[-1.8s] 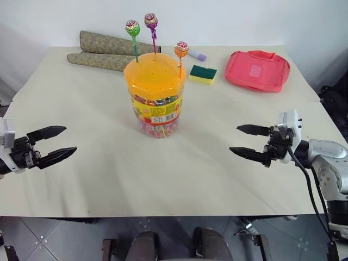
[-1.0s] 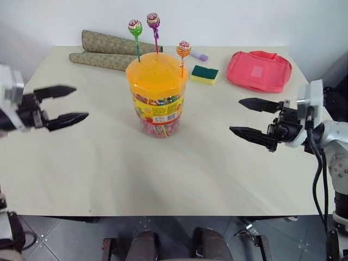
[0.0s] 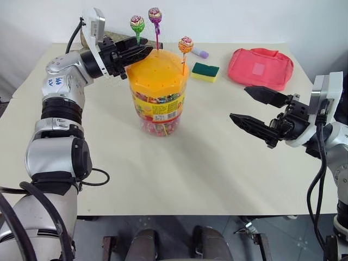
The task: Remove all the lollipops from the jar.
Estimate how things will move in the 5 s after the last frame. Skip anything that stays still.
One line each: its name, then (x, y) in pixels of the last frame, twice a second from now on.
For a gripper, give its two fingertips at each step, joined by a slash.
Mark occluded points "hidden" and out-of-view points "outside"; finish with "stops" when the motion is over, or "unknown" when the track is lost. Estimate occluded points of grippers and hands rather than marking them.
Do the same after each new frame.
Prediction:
green lollipop: (138, 33) (101, 48) (64, 63) (54, 125) (55, 150) (54, 151) (50, 153) (45, 156) stops
orange lollipop: (185, 52) (180, 54) (175, 55) (181, 55) (182, 55) (180, 55) (175, 55) (169, 55) (168, 56) (171, 37) (207, 44)
purple lollipop: (156, 26) (154, 26) (152, 27) (157, 27) (157, 27) (155, 27) (151, 27) (144, 27) stops
left gripper: (148, 40)/(153, 48) (112, 56)/(115, 61) (75, 72)/(78, 74) (62, 129)/(64, 131) (60, 142)/(63, 145) (67, 102)/(80, 110) (85, 65)/(96, 87) (79, 63)/(87, 90) (56, 75)/(67, 100) (46, 85)/(57, 110) (48, 91)/(56, 116)
right gripper: (244, 89)/(229, 115) (241, 89)/(229, 116) (238, 89)/(228, 118) (228, 104)/(225, 135) (228, 105)/(226, 135) (238, 83)/(232, 114) (228, 61)/(217, 90) (191, 55)/(181, 79) (166, 51)/(158, 67) (162, 28)/(156, 37) (198, 37)/(194, 42)

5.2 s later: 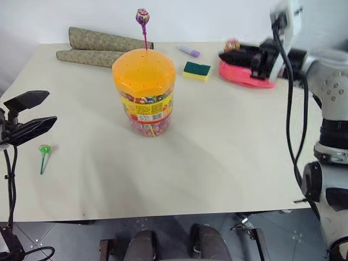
green lollipop: (44, 157) (44, 157) (45, 156) (43, 157) (42, 158) (33, 164) (33, 164) (31, 165) (31, 165) (32, 164) (37, 162)
orange lollipop: (231, 57) (245, 134) (238, 139) (237, 138) (236, 138) (231, 136) (230, 136) (229, 136) (229, 136) (230, 136) (232, 137)
purple lollipop: (144, 27) (142, 27) (145, 27) (142, 26) (140, 26) (128, 27) (127, 27) (124, 23) (130, 6) (215, 61) (263, 128)
left gripper: (49, 93)/(57, 117) (46, 89)/(56, 110) (47, 93)/(58, 114) (46, 91)/(57, 111) (45, 83)/(57, 104) (45, 84)/(57, 105) (41, 88)/(55, 110) (38, 89)/(53, 110) (42, 89)/(55, 110) (45, 88)/(56, 112) (44, 76)/(54, 102)
right gripper: (222, 51)/(219, 55) (237, 129)/(234, 132) (241, 129)/(225, 136) (226, 94)/(211, 107) (185, 42)/(172, 61) (145, 29)/(130, 47) (128, 30)/(111, 46) (121, 25)/(115, 30) outside (233, 77)/(229, 79) (260, 127)/(257, 128)

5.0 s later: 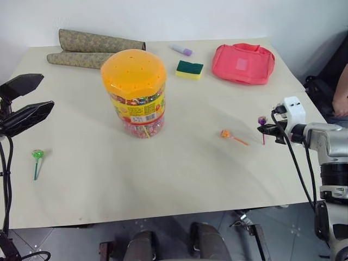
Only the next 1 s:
green lollipop: (37, 162) (46, 156) (48, 154)
orange lollipop: (232, 137) (239, 139) (240, 140)
purple lollipop: (263, 128) (268, 135) (265, 136)
left gripper: (44, 76)/(54, 102) (46, 78)/(54, 103) (47, 85)/(61, 101)
right gripper: (260, 127)/(257, 128) (269, 135)/(256, 139) (269, 126)/(253, 135)

